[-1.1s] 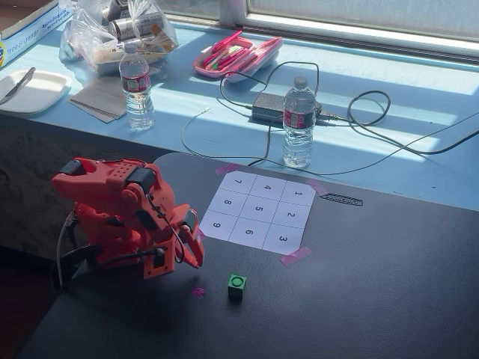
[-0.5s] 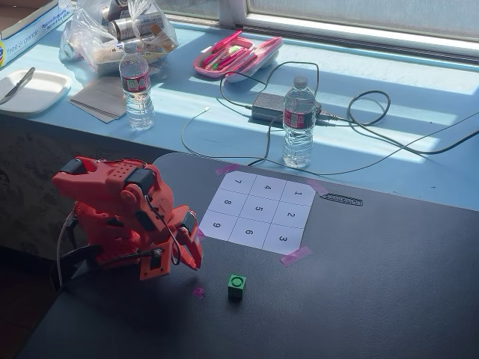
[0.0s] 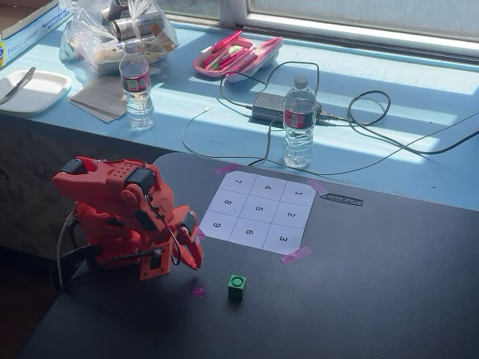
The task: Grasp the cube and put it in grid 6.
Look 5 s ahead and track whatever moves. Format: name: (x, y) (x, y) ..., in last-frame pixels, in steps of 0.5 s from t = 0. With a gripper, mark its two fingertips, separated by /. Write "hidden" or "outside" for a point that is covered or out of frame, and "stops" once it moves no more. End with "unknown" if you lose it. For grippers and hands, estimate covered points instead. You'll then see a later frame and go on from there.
gripper: (196, 268)/(197, 268) (196, 268)/(197, 268) (201, 257)/(205, 256) (204, 245)/(213, 246) (207, 266)/(222, 273) (210, 276)/(233, 288) (221, 275)/(245, 285) (222, 288)/(242, 298) (224, 291)/(233, 295) (249, 239)/(259, 240) (254, 218)/(263, 218)

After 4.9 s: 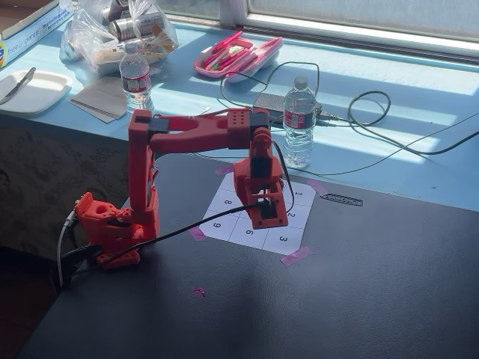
green cube: hidden (257, 211) (255, 218) (252, 225) stops
gripper: (254, 219)/(263, 219) (253, 219)/(262, 219) (247, 224)/(257, 224) (244, 227)/(259, 226) (254, 206)/(268, 204) (237, 213)/(238, 213) (222, 221)/(222, 221) (209, 246)/(209, 246) (205, 256)/(205, 256) (199, 264)/(199, 264) (197, 266)/(197, 266)

